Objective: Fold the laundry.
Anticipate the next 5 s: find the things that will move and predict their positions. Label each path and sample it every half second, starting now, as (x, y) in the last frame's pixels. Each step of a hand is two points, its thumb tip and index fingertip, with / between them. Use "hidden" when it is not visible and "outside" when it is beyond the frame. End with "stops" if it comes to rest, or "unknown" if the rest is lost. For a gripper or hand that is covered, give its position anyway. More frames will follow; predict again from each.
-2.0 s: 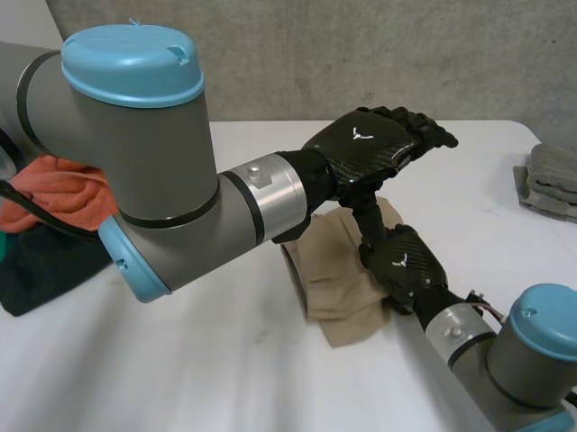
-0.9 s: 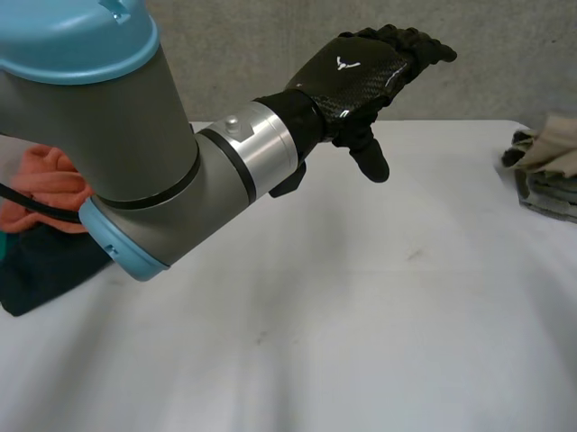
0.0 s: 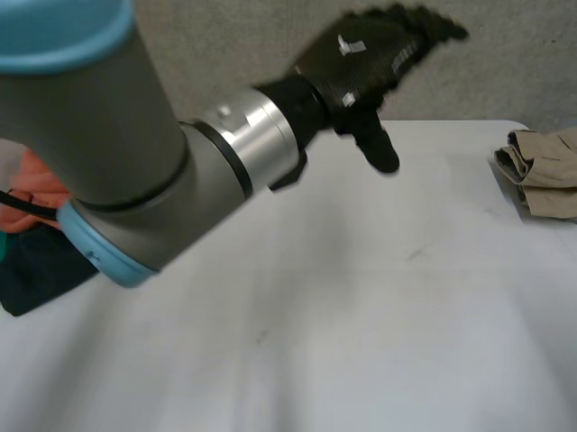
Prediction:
orange towel: (79, 175) (79, 175) (95, 160) (212, 202) (329, 245) (329, 245) (323, 187) (311, 202) (306, 221) (309, 241) (306, 235)
left robot hand: (390, 168)/(464, 34) (82, 150)/(106, 72) (92, 144)/(105, 110) (179, 186)/(197, 126) (265, 228)/(288, 141) (232, 259)/(254, 186) (252, 149)/(262, 126) (242, 211)/(258, 176) (249, 254)/(275, 201) (278, 268)/(311, 203) (273, 254)/(294, 222)
right robot hand: outside (433, 221)/(391, 141) (433, 256)/(391, 179) (455, 248)/(423, 168) (478, 240)/(455, 158) (366, 294)/(349, 239) (387, 160)/(367, 126) (383, 222)/(361, 184) (398, 266)/(372, 214) (432, 282)/(404, 206) (422, 289)/(397, 214)

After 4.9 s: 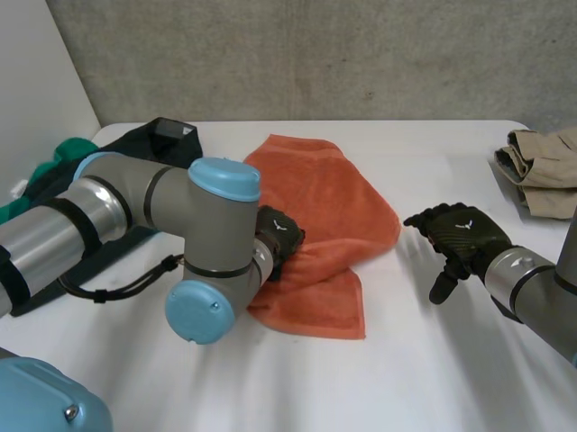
orange towel: (311, 239) (287, 220) (260, 175) (317, 262) (331, 77) (315, 193) (308, 236) (310, 237) (317, 241) (317, 241) (321, 228)
left robot hand: (277, 274)/(297, 247) (259, 170)/(285, 126) (233, 81)/(244, 36) (234, 223)/(244, 190) (196, 92)/(203, 63) (200, 249)/(223, 182) (159, 268)/(181, 203) (155, 279)/(167, 252) (151, 256)/(162, 236) (151, 247)/(163, 227) (142, 203)/(154, 182)
right robot hand: (435, 299)/(407, 222) (368, 252)/(357, 182) (368, 172)/(359, 144) (422, 209)/(408, 185) (459, 91)/(447, 57) (442, 224)/(422, 191) (436, 277)/(412, 242) (444, 276)/(422, 238) (477, 267)/(460, 210) (480, 294)/(465, 246) (499, 253)/(480, 217)

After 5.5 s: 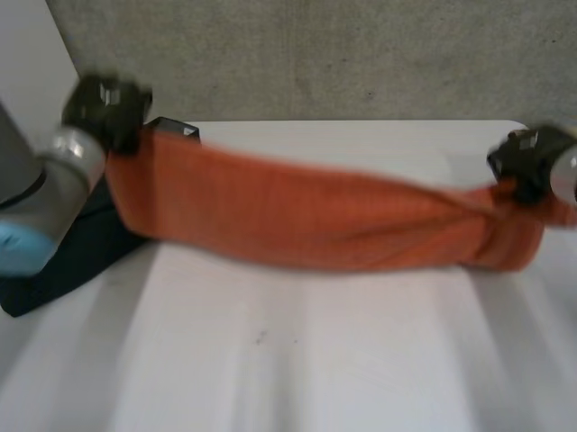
orange towel: (325, 212) (333, 214) (337, 216) (336, 216) (335, 216) (337, 222) (337, 224) (335, 226) (334, 255) (333, 275) (329, 267)
left robot hand: (132, 149)/(142, 128) (149, 185)/(159, 163) (158, 200)/(167, 176) (153, 181)/(162, 153) (148, 175)/(157, 144) (143, 175)/(152, 148) (146, 172)/(155, 148) (148, 184)/(158, 160) (151, 221)/(166, 197) (159, 244)/(178, 220) (184, 227)/(201, 193)
right robot hand: (521, 196)/(497, 173) (490, 234)/(469, 200) (477, 267)/(454, 224) (491, 292)/(462, 241) (489, 287)/(465, 253) (492, 316)/(463, 272) (496, 317)/(467, 276) (503, 288)/(479, 258) (515, 262)/(491, 232) (519, 236)/(495, 201) (500, 229)/(476, 174)

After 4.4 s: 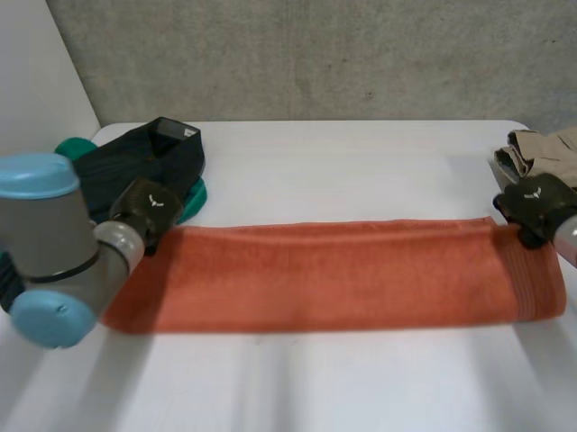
orange towel: (334, 277) (329, 267) (329, 267) (355, 272) (338, 260) (306, 256) (289, 267) (272, 277) (279, 279) (271, 280) (270, 280)
left robot hand: (153, 250)/(172, 227) (184, 221)/(199, 193) (182, 250)/(207, 189) (180, 260)/(208, 185) (169, 246)/(194, 163) (167, 238)/(190, 150) (174, 241)/(199, 153) (181, 244)/(207, 157) (295, 288)/(316, 204) (229, 302)/(247, 221) (272, 263)/(325, 176)
right robot hand: (525, 240)/(501, 212) (496, 217)/(472, 159) (518, 278)/(495, 232) outside (290, 236)/(263, 205) (275, 249)/(248, 218) (250, 271)/(222, 241) (225, 293)/(196, 263) (344, 274)/(326, 193) (318, 297)/(299, 223) (298, 337)/(267, 262)

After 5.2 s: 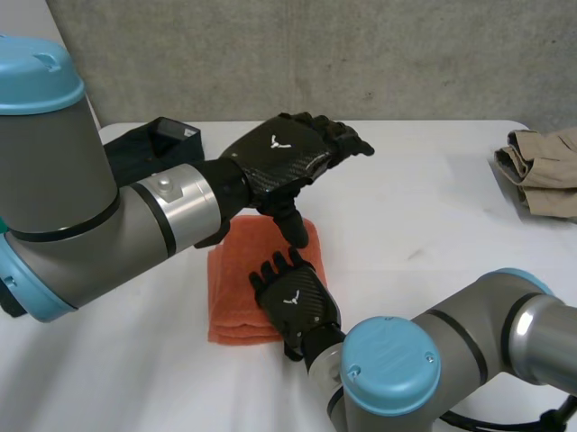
tan shorts: (543, 174) (543, 174) (543, 174) (543, 174) (543, 174) (541, 188) stops
orange towel: (270, 280) (270, 280) (278, 259) (279, 250) (455, 79) (547, 150) stops
black shorts: (97, 216) (97, 216) (97, 216) (97, 216) (97, 216) (97, 216) (97, 216) (97, 216) (120, 195) (217, 147) (272, 268)
left robot hand: (300, 243)/(371, 151) (300, 255)/(370, 166) (294, 237)/(360, 148) (290, 233)/(353, 146) (288, 182)/(349, 77) (299, 193)/(362, 90) (306, 178)/(370, 65) (136, 173)/(164, 114) (134, 163)/(147, 138) (232, 78)/(253, 41) (294, 279)/(334, 206)
right robot hand: (291, 355)/(254, 278) (281, 331)/(252, 271) (310, 279)/(297, 225) (319, 276)/(302, 229) (488, 88)/(478, 38) outside outside (431, 215)/(389, 138) (441, 266)/(402, 190) (468, 255)/(433, 177) (481, 249)/(456, 173)

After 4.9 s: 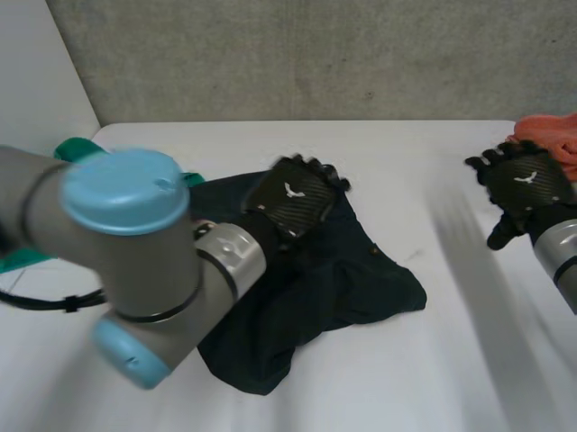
black shorts: (272, 268) (272, 268) (282, 255) (306, 233) (304, 119) (300, 150) (301, 221) (300, 220) (302, 216) (298, 196) (304, 102)
left robot hand: (303, 265)/(346, 185) (260, 336)/(286, 286) (210, 312)/(226, 276) (195, 185)/(210, 148) (178, 82)/(190, 55) (191, 161)/(205, 115) (205, 283)/(225, 228) (201, 301)/(223, 252) (219, 283)/(234, 252) (176, 185)/(196, 149) outside
right robot hand: (493, 244)/(468, 162) (431, 270)/(409, 217) (424, 252)/(393, 208) (453, 197)/(410, 148) (441, 116)/(412, 73) (417, 179)/(393, 132) (408, 288)/(379, 229) (406, 297)/(374, 239) (391, 272)/(370, 236) (457, 184)/(417, 138) outside

